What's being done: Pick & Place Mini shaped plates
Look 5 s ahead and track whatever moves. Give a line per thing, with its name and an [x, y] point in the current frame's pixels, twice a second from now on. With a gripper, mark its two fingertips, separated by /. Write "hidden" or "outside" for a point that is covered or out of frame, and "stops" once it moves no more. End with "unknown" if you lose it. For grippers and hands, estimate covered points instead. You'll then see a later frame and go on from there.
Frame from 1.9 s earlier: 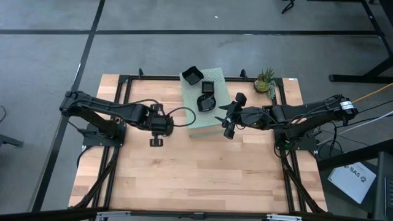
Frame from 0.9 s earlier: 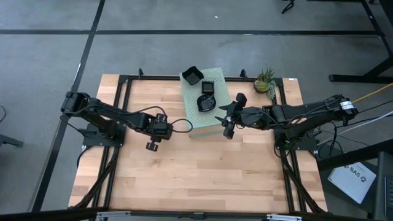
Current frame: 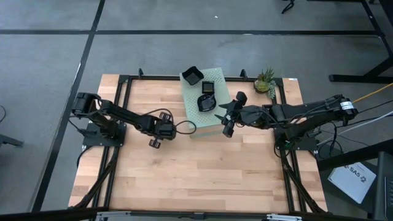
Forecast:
thin black mini plate: hidden hidden hidden hidden hidden hidden [188, 86] [203, 78] [211, 79] hidden hidden
robot's left gripper: [167, 129]/[166, 132] [168, 127]/[167, 130] [170, 127]/[169, 128] [169, 127]/[169, 127] [169, 122]/[169, 122] [173, 104]/[173, 105] [185, 94]/[185, 94] [202, 86]/[202, 87] [210, 84]/[210, 84] [211, 87]/[211, 87] [210, 88]/[210, 88]

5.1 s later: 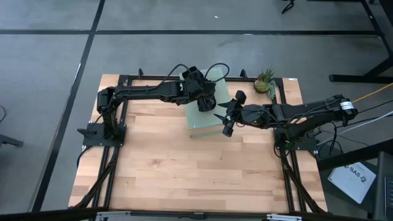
robot's left gripper: [210, 88]/[210, 89] [210, 87]/[211, 91] [211, 87]/[211, 90] [210, 90]/[210, 92] [210, 90]/[210, 91] [208, 85]/[208, 85] [208, 88]/[208, 88] [211, 90]/[211, 90] [212, 91]/[212, 93] [211, 90]/[212, 93] [202, 89]/[202, 92]
robot's right gripper: [214, 114]/[218, 104] [214, 114]/[218, 104] [214, 114]/[218, 104] [214, 114]/[218, 105] [214, 113]/[218, 105] [219, 94]/[223, 90] [218, 93]/[219, 92] [218, 94]/[218, 94] [218, 95]/[219, 94] [226, 89]/[226, 89] [227, 86]/[227, 86]

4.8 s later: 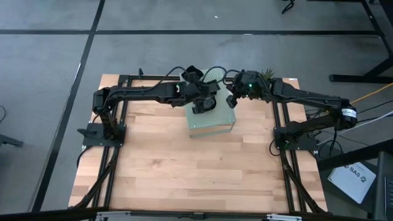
robot's right gripper: [227, 87]/[227, 87] [226, 89]/[226, 89] [224, 85]/[225, 84] [219, 85]/[220, 85] [219, 86]/[219, 86] [220, 87]/[220, 87] [222, 86]/[223, 85] [225, 94]/[227, 89] [224, 99]/[225, 92] [221, 97]/[223, 91] [222, 94]/[222, 94]

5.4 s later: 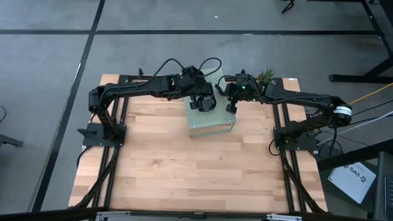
thin black mini plate: [219, 90] [225, 83] [229, 77] [229, 77] [229, 77] [229, 77] [229, 77] [229, 77] [225, 82] [219, 82] [214, 84]
robot's right gripper: [222, 94]/[222, 94] [229, 87]/[229, 87] [233, 84]/[233, 84] [233, 83]/[233, 83] [232, 83]/[232, 83] [232, 83]/[232, 83] [232, 83]/[232, 83] [232, 83]/[232, 83] [229, 86]/[229, 86] [222, 87]/[222, 87] [218, 88]/[218, 88]

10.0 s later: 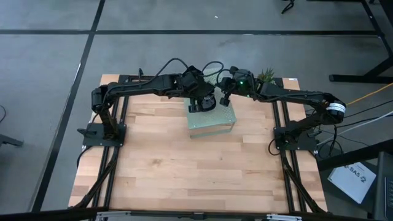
robot's left gripper: [203, 93]/[203, 93] [202, 90]/[202, 90] [198, 92]/[198, 92] [199, 89]/[199, 89] [206, 97]/[206, 97] [204, 94]/[204, 94] [202, 89]/[202, 89] [203, 90]/[203, 90] [196, 96]/[196, 97] [198, 117]/[198, 117] [208, 136]/[208, 136]
robot's right gripper: [216, 84]/[216, 84] [214, 87]/[214, 87] [214, 89]/[214, 89] [214, 89]/[214, 89] [214, 89]/[214, 89] [214, 89]/[214, 89] [214, 89]/[214, 89] [214, 90]/[214, 89] [226, 98]/[226, 98] [245, 116]/[245, 115] [253, 129]/[253, 129]

